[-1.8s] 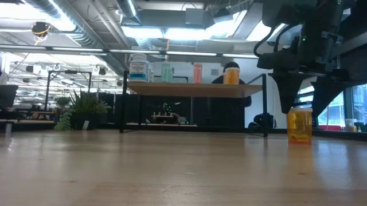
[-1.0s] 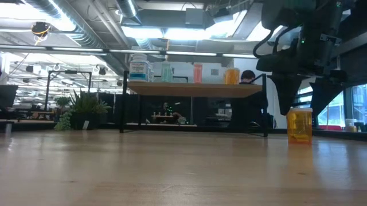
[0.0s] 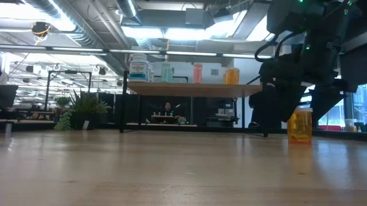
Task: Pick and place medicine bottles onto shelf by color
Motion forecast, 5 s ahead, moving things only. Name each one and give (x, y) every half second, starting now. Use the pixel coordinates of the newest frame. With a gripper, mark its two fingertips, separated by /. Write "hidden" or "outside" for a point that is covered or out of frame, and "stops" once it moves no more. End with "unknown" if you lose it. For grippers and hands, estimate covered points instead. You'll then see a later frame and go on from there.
orange pill bottle with white cap: (299, 126) (300, 126) (292, 118) (281, 85) (265, 62) (246, 55) (237, 66) (236, 71) stops
right gripper: (284, 122)/(314, 125) (287, 122)/(307, 124) (281, 113)/(298, 115) (273, 80)/(288, 83) (258, 57)/(271, 60) (241, 51)/(251, 54) (232, 63)/(242, 65) (231, 70)/(240, 71) (231, 72)/(241, 73) (233, 65)/(239, 65) (235, 53)/(237, 51)

